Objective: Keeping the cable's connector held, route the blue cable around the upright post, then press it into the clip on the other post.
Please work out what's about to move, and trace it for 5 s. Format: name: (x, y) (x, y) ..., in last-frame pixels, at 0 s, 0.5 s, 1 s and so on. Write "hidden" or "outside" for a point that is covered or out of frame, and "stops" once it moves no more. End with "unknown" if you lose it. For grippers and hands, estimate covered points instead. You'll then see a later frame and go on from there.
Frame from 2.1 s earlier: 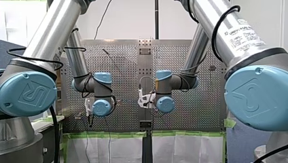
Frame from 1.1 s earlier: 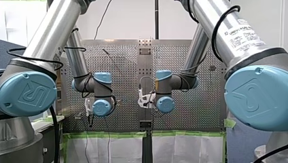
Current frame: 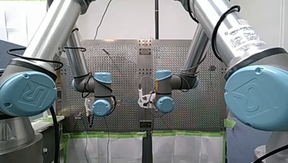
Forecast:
blue cable: (109, 130) (109, 130) (109, 130) (109, 130) (109, 131) (108, 132) (108, 133) (108, 132) (106, 127) (105, 119) (103, 109)
robot's left gripper: (113, 99) (113, 99) (113, 99) (113, 99) (113, 103) (113, 103) (113, 103) (113, 103) (109, 95) (108, 81) (106, 62)
robot's right gripper: (154, 96) (154, 96) (154, 96) (154, 96) (154, 96) (154, 96) (157, 110) (158, 111) (155, 99) (150, 75) (147, 62)

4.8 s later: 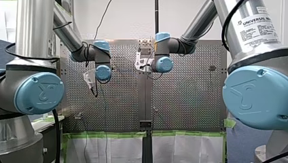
blue cable: (104, 113) (101, 103) (96, 94) (90, 89) (86, 88) (87, 90) (89, 92) (90, 95) (92, 99) (94, 104) (98, 108)
robot's left gripper: (107, 70) (104, 51) (100, 35) (97, 34) (93, 43) (92, 48) (97, 51) (99, 56) (100, 59) (102, 63) (104, 66)
robot's right gripper: (147, 66) (145, 57) (143, 47) (143, 35) (140, 35) (140, 35) (139, 45) (141, 54) (141, 66) (141, 77) (143, 84)

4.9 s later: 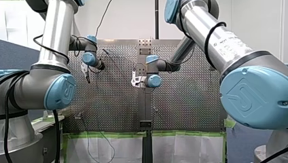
blue cable: (97, 107) (104, 110) (107, 114) (107, 114) (108, 114) (109, 113) (110, 113) (110, 113) (110, 112) (110, 111) (110, 107)
robot's right gripper: (143, 82) (144, 96) (145, 109) (147, 123) (151, 134) (155, 141) (160, 143) (164, 140) (167, 142) (169, 132) (174, 123)

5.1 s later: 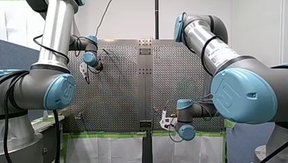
robot's left gripper: (101, 67) (101, 66) (100, 66) (101, 67) (101, 70) (100, 67) (97, 65) (96, 65) (96, 67) (97, 63) (95, 56)

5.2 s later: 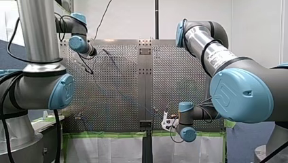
robot's left gripper: (94, 51) (91, 44) (97, 38) (99, 40) (101, 46) (101, 45) (101, 46) (100, 46) (102, 46) (113, 40) (121, 46)

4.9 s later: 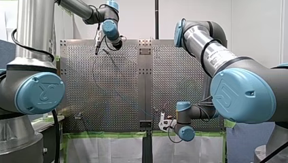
robot's left gripper: (120, 45) (122, 55) (121, 60) (118, 60) (118, 62) (118, 67) (117, 71) (115, 80) (116, 87) (117, 93) (120, 96)

